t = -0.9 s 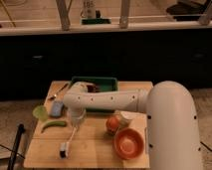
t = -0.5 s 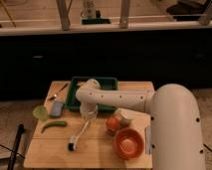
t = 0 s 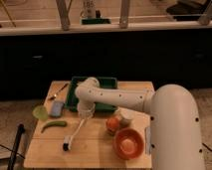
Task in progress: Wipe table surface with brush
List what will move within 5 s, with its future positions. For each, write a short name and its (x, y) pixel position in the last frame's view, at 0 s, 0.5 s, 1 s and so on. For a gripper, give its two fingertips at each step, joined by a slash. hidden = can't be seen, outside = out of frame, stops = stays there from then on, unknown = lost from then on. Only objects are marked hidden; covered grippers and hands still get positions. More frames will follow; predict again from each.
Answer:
white dish brush with black bristles: (73, 135) (60, 148) (68, 148) (75, 141) (68, 139) (64, 139) stops
robot's right gripper: (82, 123)/(81, 123) (67, 134)/(66, 133) (75, 136)/(74, 136) (86, 127)/(85, 126) (75, 126)/(74, 125) (72, 126)/(71, 126) stops

